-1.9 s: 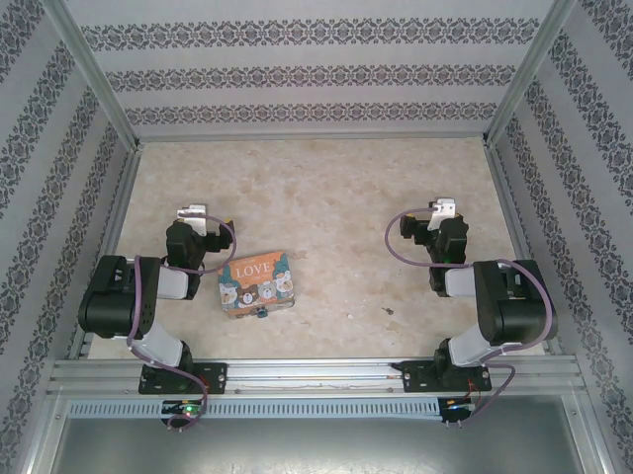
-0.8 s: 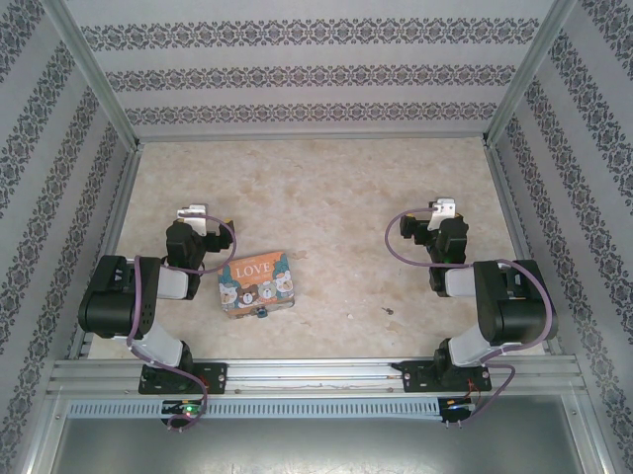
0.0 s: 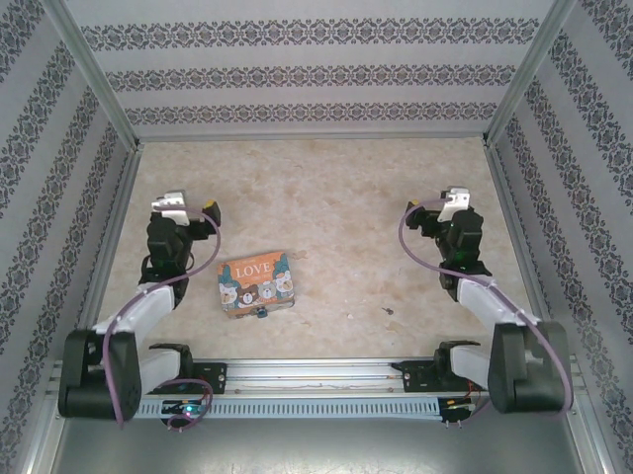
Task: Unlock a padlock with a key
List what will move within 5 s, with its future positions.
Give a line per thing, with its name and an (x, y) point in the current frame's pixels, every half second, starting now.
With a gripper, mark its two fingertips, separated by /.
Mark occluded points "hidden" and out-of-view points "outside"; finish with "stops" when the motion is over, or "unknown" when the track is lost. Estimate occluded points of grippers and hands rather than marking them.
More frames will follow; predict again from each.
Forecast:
orange LOVE tin box: (256, 284) (256, 284) (262, 280) (268, 276) (274, 272) (297, 254) (309, 249) stops
small blue padlock: (261, 312) (261, 312) (265, 308) (270, 305) (274, 301) (290, 278) (298, 272) stops
robot's left gripper: (173, 201)/(209, 197) (180, 243)/(204, 223) (203, 280)/(222, 256) (225, 287)/(246, 265) (243, 270)/(266, 251) (274, 237)/(299, 222) (284, 228)/(310, 215) (266, 211)/(293, 200) (248, 214)/(277, 201) (241, 219)/(269, 205) (237, 221)/(266, 208)
robot's right gripper: (415, 201)/(450, 203) (369, 224)/(392, 226) (303, 279)/(324, 274) (281, 283)/(303, 278) (284, 270)/(305, 268) (308, 258)/(330, 260) (317, 254)/(343, 256) (356, 255)/(382, 256) (382, 302)/(398, 304) (384, 308)/(395, 309) (385, 310)/(394, 311)

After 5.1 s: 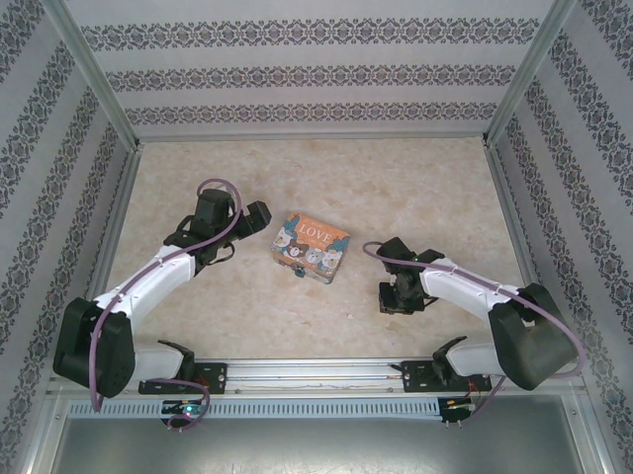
small metal key: (388, 310) (388, 311) hidden hidden (359, 189) (357, 189) (353, 190) (349, 190) (348, 191) (348, 193) (342, 197)
robot's left gripper: (237, 221)/(265, 207) (232, 217)/(260, 202) (238, 215)/(263, 199) (300, 216)/(314, 197) (334, 201)/(329, 176) (353, 195)/(342, 170) (350, 188)/(340, 170) (345, 183)/(339, 173) (346, 184)/(343, 178) (346, 183)/(345, 183) (339, 185)/(339, 185)
robot's right gripper: (386, 310)/(394, 311) (389, 309)/(389, 309) (375, 282)/(375, 282) (365, 219)/(365, 219) (368, 186)/(368, 186) (353, 188)/(353, 188) (348, 190)/(348, 190) (351, 189)/(351, 189) (352, 188)/(352, 188) (352, 190)/(352, 190) (362, 188)/(366, 192)

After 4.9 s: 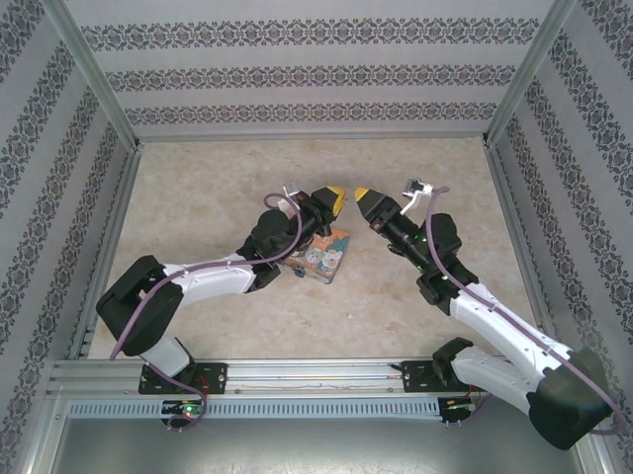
small metal key: (344, 199) (325, 185) (331, 194) (332, 192) (332, 191) (332, 189) (332, 189) (332, 189) (330, 189) hidden hidden
robot's left gripper: (342, 187)/(342, 187) (321, 169)/(321, 169) (330, 178)/(330, 178) (334, 177)/(334, 177) (332, 174)/(332, 174) (330, 173)/(330, 173) (331, 173)/(331, 173) (331, 173)/(331, 173) (330, 174)/(330, 174) (305, 172)/(310, 170) (258, 210)/(275, 210)
robot's right gripper: (357, 190)/(360, 193) (360, 193)/(363, 196) (338, 197)/(337, 197) (333, 196)/(332, 197) (332, 196)/(332, 196) (335, 193)/(335, 194) (333, 194)/(333, 195) (332, 193)/(332, 194) (332, 192)/(332, 192) (333, 202)/(334, 202) (330, 233)/(330, 233)

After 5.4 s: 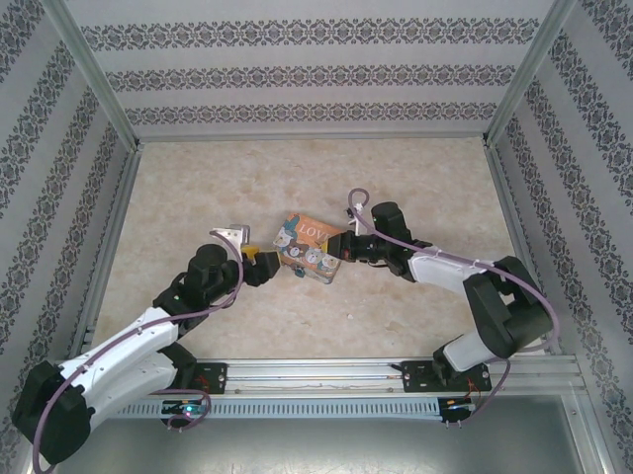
orange LOVE tin box: (311, 248) (310, 245) (309, 241) (308, 238) (309, 237) (311, 237) (312, 236) (313, 234) stops
robot's left gripper: (260, 246)/(279, 249) (267, 256)/(284, 261) (279, 266)/(295, 272) (288, 260)/(305, 266) (294, 257)/(308, 262) (299, 257)/(311, 260) (300, 256)/(310, 258) (301, 254)/(311, 257) (304, 255)/(314, 256) (308, 254)/(314, 255) (310, 255)/(315, 255)
robot's right gripper: (322, 248)/(322, 248) (314, 244)/(314, 244) (314, 235)/(314, 235) (314, 236)/(314, 236) (314, 235)/(314, 235) (315, 235)/(315, 235) stops

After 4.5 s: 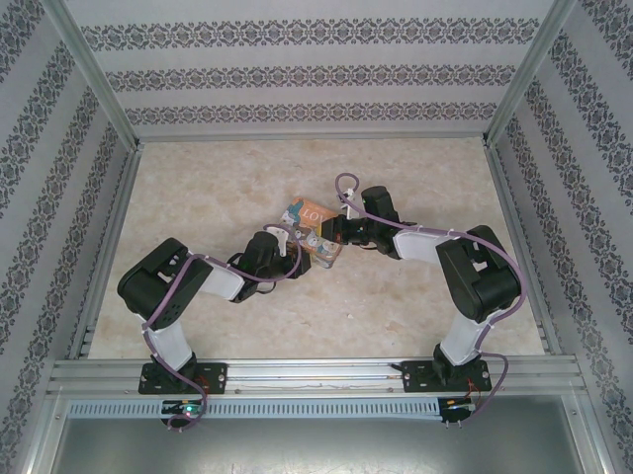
robot's left gripper: (308, 254)/(314, 255) (310, 255)/(315, 255) (314, 255)/(319, 253) (320, 250)/(324, 247) stops
robot's right gripper: (316, 232)/(316, 232) (317, 230)/(317, 231) (336, 248)/(336, 248) (341, 280)/(341, 280) (338, 275)/(338, 275) (336, 267)/(336, 266) (333, 256)/(333, 256) stops

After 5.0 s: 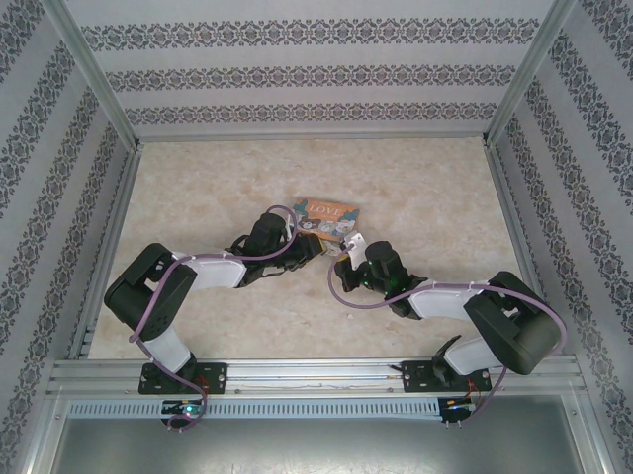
small metal key: (334, 254) (330, 251) (326, 248) (323, 247) (323, 252) (323, 258) hidden hidden hidden hidden hidden
robot's left gripper: (323, 248)/(327, 245) (322, 247)/(326, 244) (320, 245)/(324, 242) (316, 244)/(321, 240) (315, 251)/(320, 246) (307, 253)/(314, 247) (291, 247)/(300, 241) (297, 252)/(302, 244) (305, 250)/(308, 242) (313, 254)/(316, 246) (316, 247)/(317, 241)
robot's right gripper: (333, 261)/(333, 261) (330, 257)/(330, 257) (324, 253)/(324, 253) (320, 252)/(320, 251) (320, 259)/(320, 259) (325, 261)/(325, 261) (325, 262)/(325, 262) (323, 257)/(323, 257) stops

